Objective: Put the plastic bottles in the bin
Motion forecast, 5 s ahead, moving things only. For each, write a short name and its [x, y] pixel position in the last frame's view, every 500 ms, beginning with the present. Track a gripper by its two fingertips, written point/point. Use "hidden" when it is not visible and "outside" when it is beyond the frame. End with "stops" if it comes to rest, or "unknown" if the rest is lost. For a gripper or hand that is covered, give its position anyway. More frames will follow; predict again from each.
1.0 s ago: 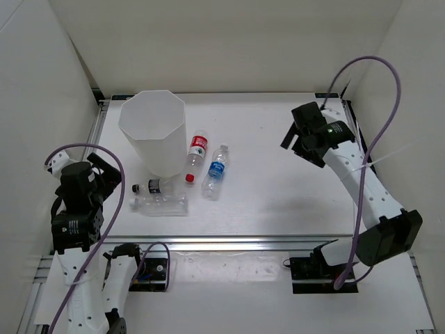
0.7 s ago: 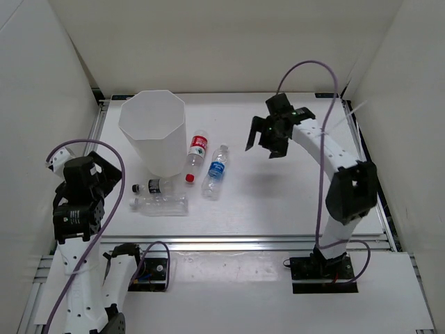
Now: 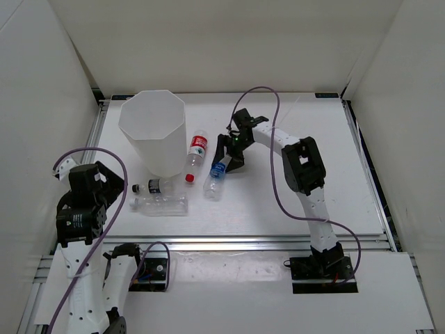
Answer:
blue-label plastic bottle: [218, 173] [205, 147] [157, 74] [161, 135] hidden [165, 136] [160, 134] stops
red-label plastic bottle: [196, 156] [196, 156] [196, 156] [199, 156] [198, 156] [196, 156] [199, 158] [222, 117] [167, 69] [145, 134] [145, 134]
robot's left gripper: [98, 202]/[118, 181] [104, 206]/[122, 185] [120, 210]/[135, 188] [131, 212]/[142, 190] [133, 207]/[144, 185] [133, 213]/[144, 191] [134, 217]/[146, 195] [137, 217]/[147, 196] [143, 214]/[154, 193] [150, 216]/[159, 195] [147, 216]/[155, 195]
robot's right gripper: [213, 166]/[226, 171] [224, 138]/[231, 142] [154, 71]/[161, 71] [214, 53]/[236, 58] [222, 137]/[236, 147] [196, 148]/[209, 157] [199, 159]/[203, 162] [222, 121]/[227, 125] [158, 78]/[171, 76] [209, 66]/[230, 62] [223, 118]/[241, 114]

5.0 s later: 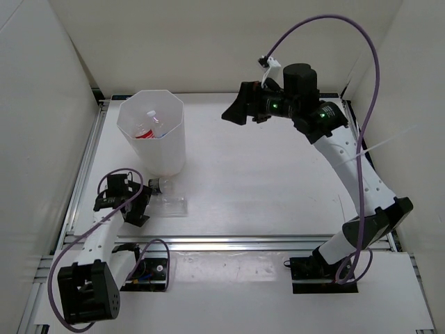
clear unlabelled plastic bottle: [159, 207] [150, 196] [127, 116] [159, 123] [161, 123] stops
small black-label plastic bottle: [154, 186] [154, 186] [154, 186] [154, 186] [154, 186] [154, 186] [154, 187] [153, 187] [134, 167] [139, 142] [142, 124]
robot's left gripper: [147, 216]/[155, 195] [141, 206]/[145, 193] [96, 116]/[103, 102] [98, 138]/[117, 116] [142, 207]/[149, 186] [144, 207]/[147, 186] [145, 201]/[148, 179] [146, 195]/[148, 181] [120, 174]/[125, 160] [118, 116]/[132, 96] [77, 186]/[91, 163]
robot's right gripper: [222, 115]/[241, 111] [229, 131]/[248, 126] [229, 144]/[247, 140] [231, 149]/[249, 145] [231, 157]/[248, 153] [237, 165]/[255, 160] [240, 166]/[258, 160] [241, 167]/[259, 161] [240, 167]/[258, 161] [237, 158]/[256, 154] [257, 140]/[281, 140]

